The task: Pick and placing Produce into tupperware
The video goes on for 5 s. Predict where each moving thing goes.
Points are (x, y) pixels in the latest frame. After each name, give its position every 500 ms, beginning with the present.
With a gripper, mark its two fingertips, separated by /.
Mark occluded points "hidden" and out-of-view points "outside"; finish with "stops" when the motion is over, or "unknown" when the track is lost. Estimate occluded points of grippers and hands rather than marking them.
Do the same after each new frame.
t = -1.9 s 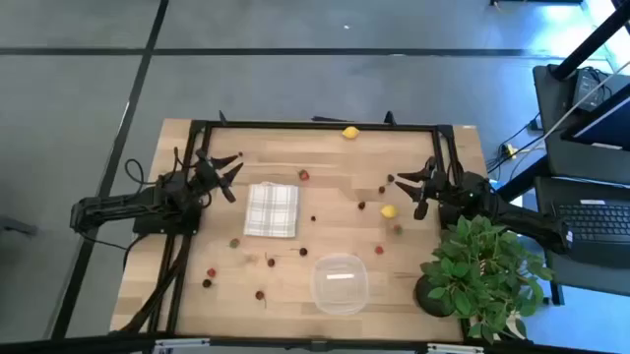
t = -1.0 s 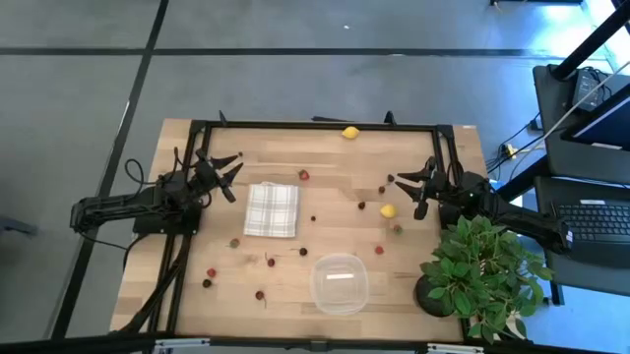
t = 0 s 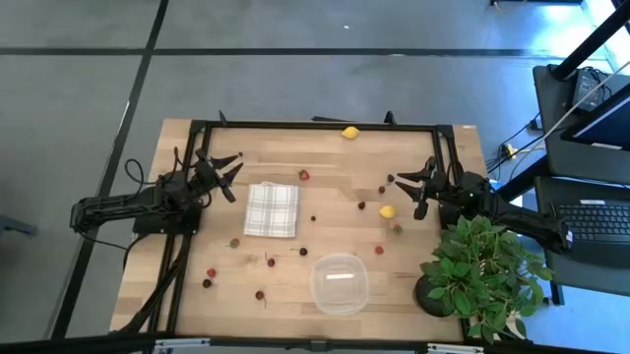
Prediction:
robot's right gripper: (396, 182)/(398, 175) (396, 182)/(398, 175) (396, 182)/(398, 175) (396, 182)/(398, 175) (396, 182)/(398, 175) (396, 185)/(398, 172) (395, 185)/(400, 166) (384, 199)/(389, 181) (388, 226)/(389, 207) (386, 223)/(387, 204) (387, 221)/(388, 206)

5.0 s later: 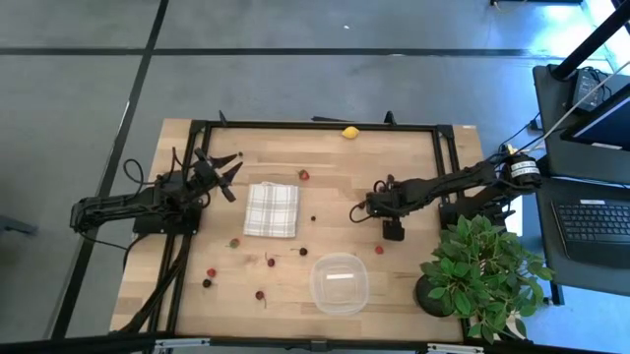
yellow lemon: hidden hidden (345, 231) (337, 264) (339, 270) (340, 276) (341, 277) (344, 274) (348, 269) (351, 265) (352, 264)
robot's right gripper: (387, 221)/(388, 206) (382, 219)/(384, 207) (338, 246)/(336, 233) (335, 275)/(333, 262) (340, 284)/(339, 271) (341, 285)/(340, 270) (342, 284)/(340, 269) (380, 255)/(384, 239) (380, 257)/(383, 242) (379, 256)/(381, 245) (379, 253)/(380, 248)

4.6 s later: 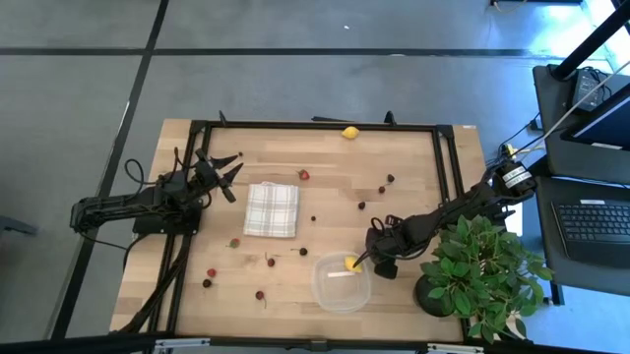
robot's right gripper: (379, 255)/(381, 246) (378, 253)/(379, 247) (348, 253)/(348, 247) (336, 272)/(334, 266) (340, 278)/(339, 272) (340, 279)/(339, 271) (343, 280)/(342, 268) (375, 233)/(381, 223) (397, 227)/(405, 219) (396, 234)/(404, 227) (399, 233)/(402, 231)

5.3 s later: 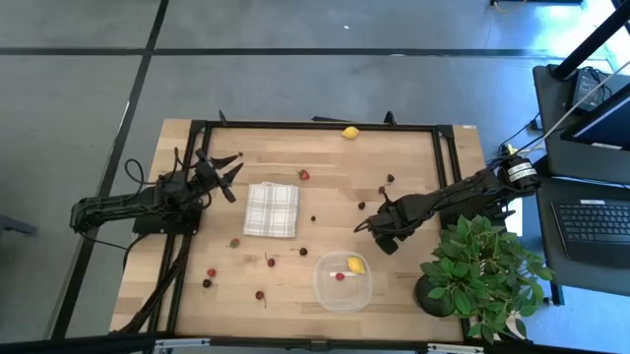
strawberry with green top: hidden hidden hidden (338, 267) (344, 285) (346, 287) hidden hidden hidden hidden (361, 291)
robot's right gripper: (400, 232)/(401, 232) (387, 233)/(387, 233) (354, 244)/(354, 244) (344, 273)/(344, 273) (353, 289)/(353, 289) (354, 289)/(354, 289) (354, 290)/(355, 289) (351, 284)/(352, 282) (352, 236)/(354, 233) (353, 209)/(360, 197) (358, 205)/(366, 196)

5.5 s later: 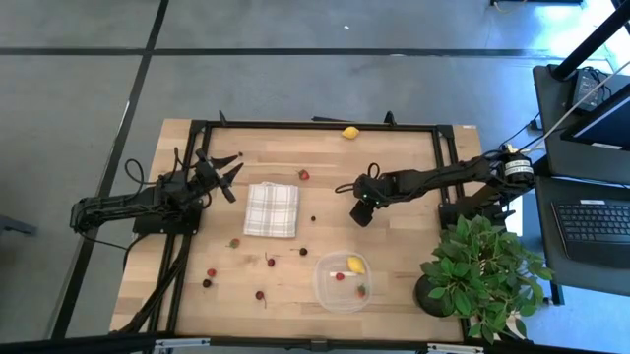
robot's right gripper: (358, 207)/(365, 198) (357, 211)/(364, 202) (360, 209)/(363, 204) (348, 215)/(351, 209) (330, 253)/(329, 246) (325, 278)/(324, 270) (327, 282)/(327, 275) (327, 284)/(327, 273) (333, 259)/(333, 247) (367, 188)/(376, 182) (376, 181)/(384, 176)

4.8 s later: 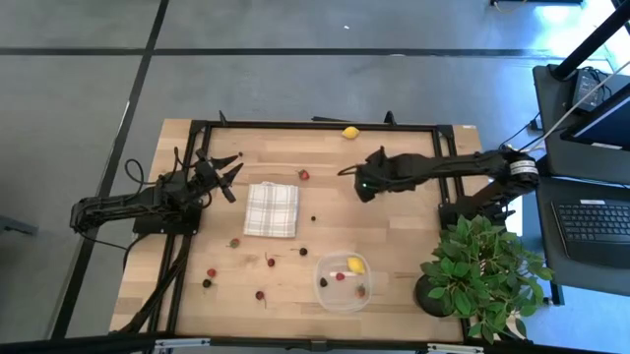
robot's right gripper: (375, 179)/(384, 174) (377, 182)/(386, 176) (379, 190)/(387, 185) (378, 194)/(385, 189) (378, 193)/(382, 191) (352, 202)/(355, 199) (336, 246)/(336, 241) (338, 270)/(337, 265) stops

